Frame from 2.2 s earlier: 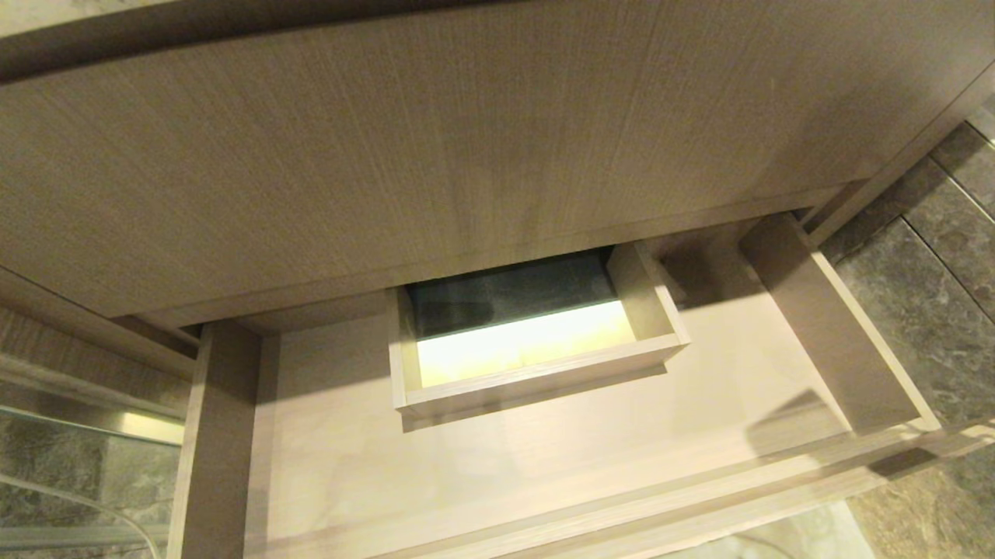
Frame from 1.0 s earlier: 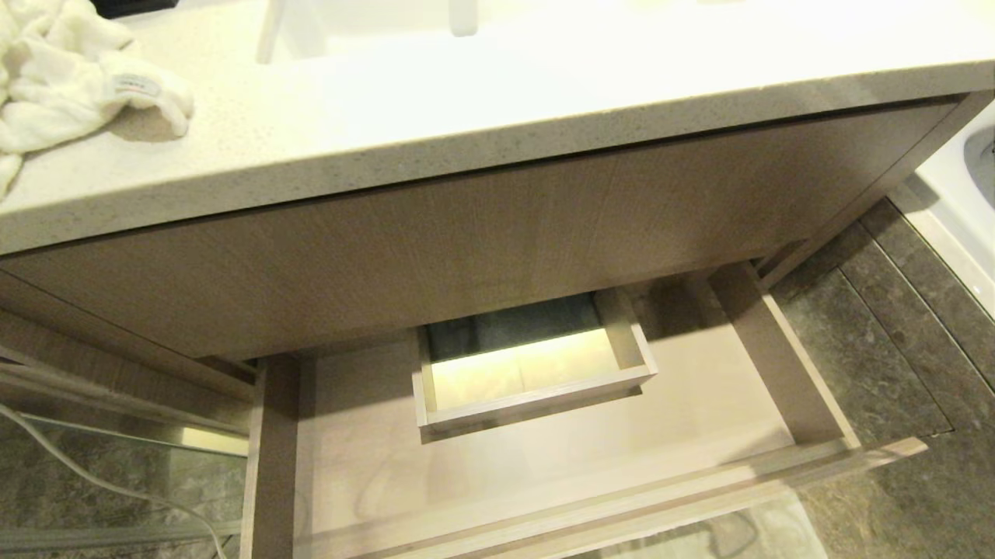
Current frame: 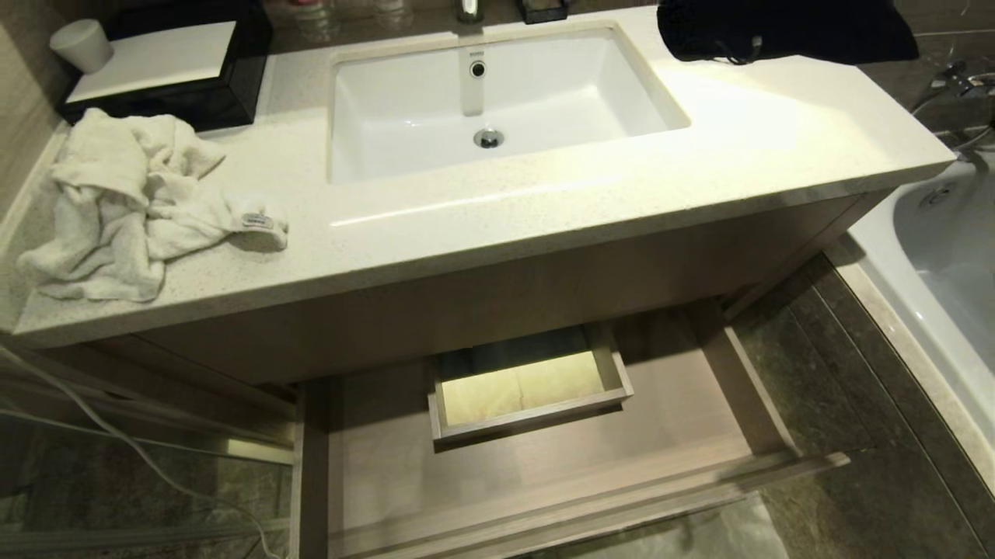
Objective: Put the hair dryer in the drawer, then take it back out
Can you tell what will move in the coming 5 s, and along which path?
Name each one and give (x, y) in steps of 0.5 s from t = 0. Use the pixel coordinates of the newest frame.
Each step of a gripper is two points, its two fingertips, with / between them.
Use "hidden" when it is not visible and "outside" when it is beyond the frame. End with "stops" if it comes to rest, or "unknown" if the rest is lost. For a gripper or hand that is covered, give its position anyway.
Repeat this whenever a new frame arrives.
white hair dryer: hidden hidden hidden hidden hidden hidden (979, 149) (964, 183) (958, 197) (961, 195) (953, 201)
light wooden drawer: (541, 444) (541, 445) (541, 465) (541, 497) (541, 524) (541, 536) stops
robot's right gripper: outside outside outside outside outside outside (918, 178)/(931, 148) (901, 210)/(911, 184) (902, 223)/(911, 197) stops

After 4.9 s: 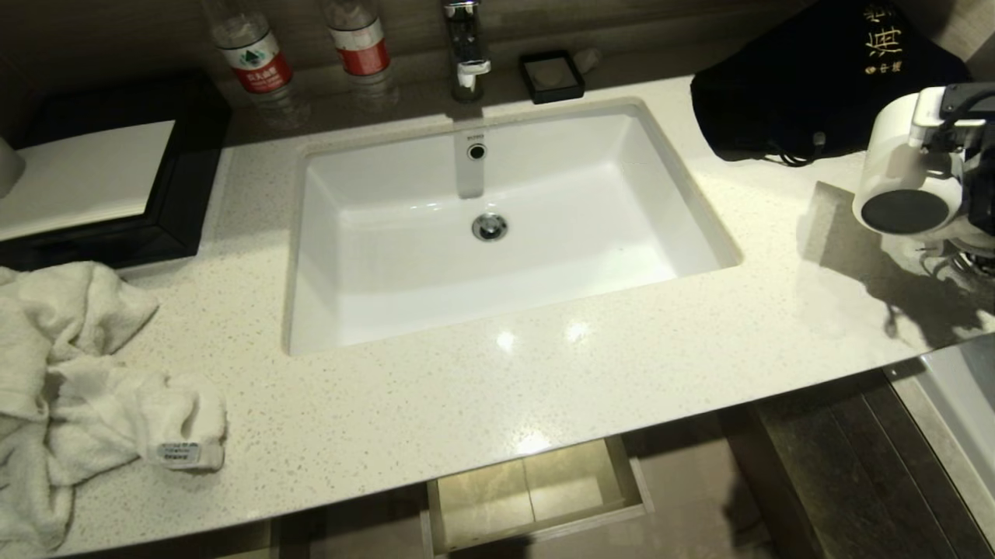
white hair dryer: (955, 200) (942, 205) (929, 211) (915, 214) (900, 215) (883, 217) (865, 219) (860, 220) (860, 220) (855, 214) (832, 181)
light wooden drawer: (541, 536) (541, 536) (541, 536) (541, 536) (541, 536) (541, 536) (541, 536) (541, 536) (541, 536) (541, 531) (541, 505)
robot's right gripper: (902, 226)/(910, 197) (889, 232)/(898, 203) (874, 233)/(887, 207) (852, 231)/(867, 207) (839, 229)/(857, 207) (826, 231)/(846, 210) (807, 233)/(827, 212) (802, 234)/(843, 190) (867, 233)/(918, 184) (966, 210)/(968, 209) outside

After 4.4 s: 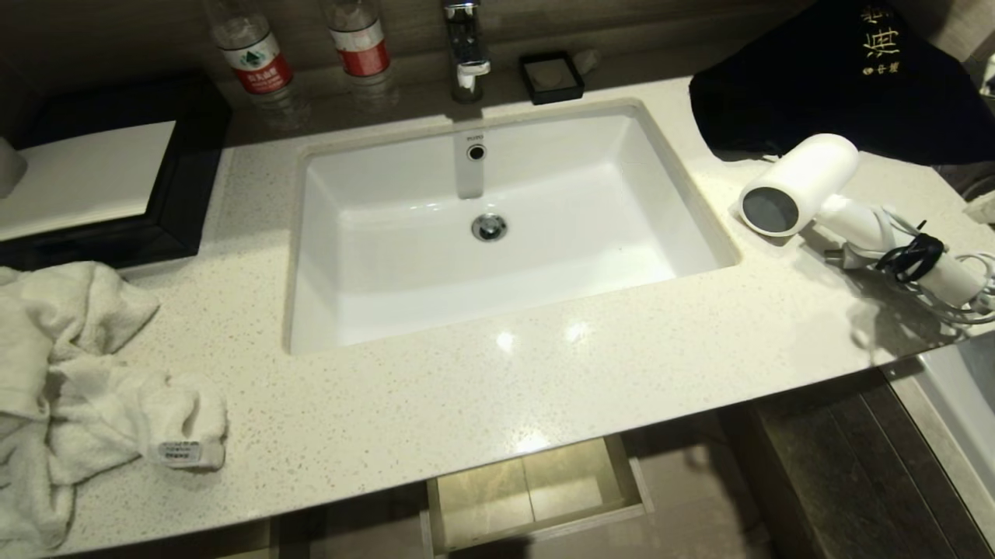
white hair dryer: (860, 220) (837, 187) (814, 154) (790, 119) (768, 86) (762, 61) hidden hidden hidden hidden hidden
light wooden drawer: (541, 536) (541, 510) (541, 484) (541, 458) (538, 428) (537, 405) (539, 395) (542, 385) (545, 374) stops
robot's right gripper: (952, 206)/(954, 204) outside outside outside outside outside outside outside outside outside (990, 316)/(992, 314)

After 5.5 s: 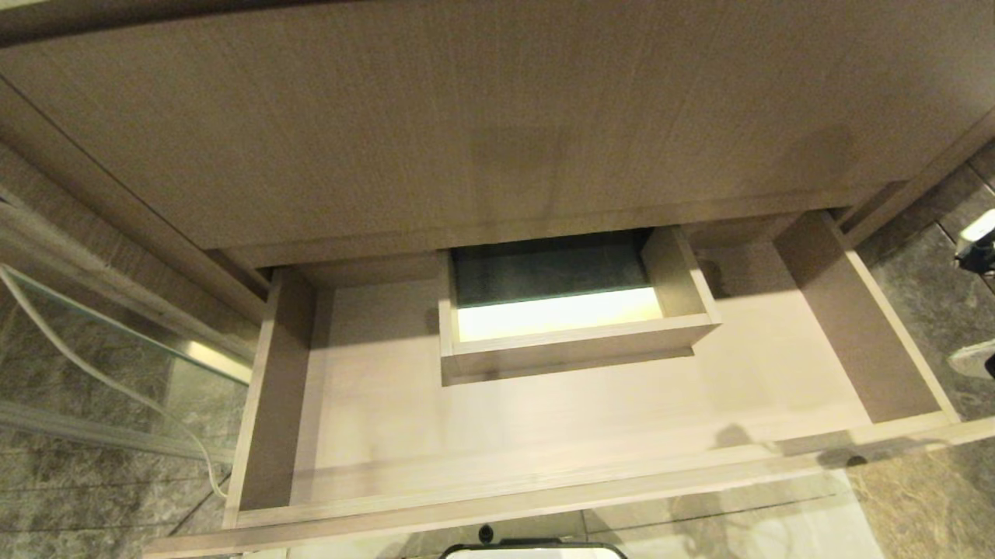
light wooden drawer: (577, 377) (595, 382) (595, 382) (596, 380) (602, 379) (602, 380) (602, 380) (602, 380) (602, 380) (600, 365) (594, 321)
robot's right gripper: (942, 355)/(944, 353) (928, 365)/(930, 364) (932, 405)/(934, 403) (934, 413)/(936, 411) (936, 414)/(938, 413) outside outside outside outside (979, 473)/(980, 472) (906, 354)/(909, 353)

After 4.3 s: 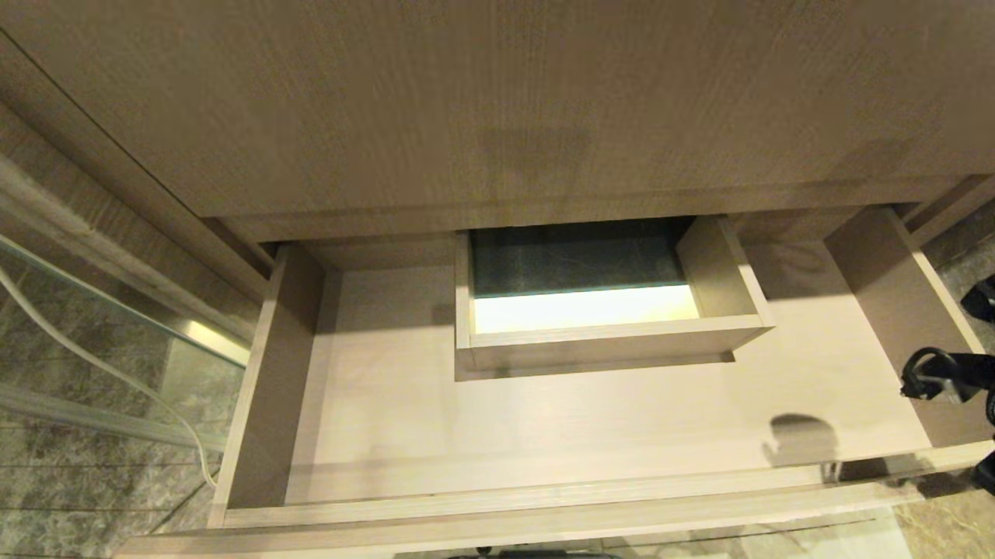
light wooden drawer: (602, 380) (596, 336) (589, 291) (585, 254) stops
robot's right gripper: (993, 497)/outside (932, 386)/(934, 385) (866, 274)/(868, 273) (899, 305)/(901, 305) (974, 423)/(977, 422) (952, 544)/(955, 543) outside outside outside stops

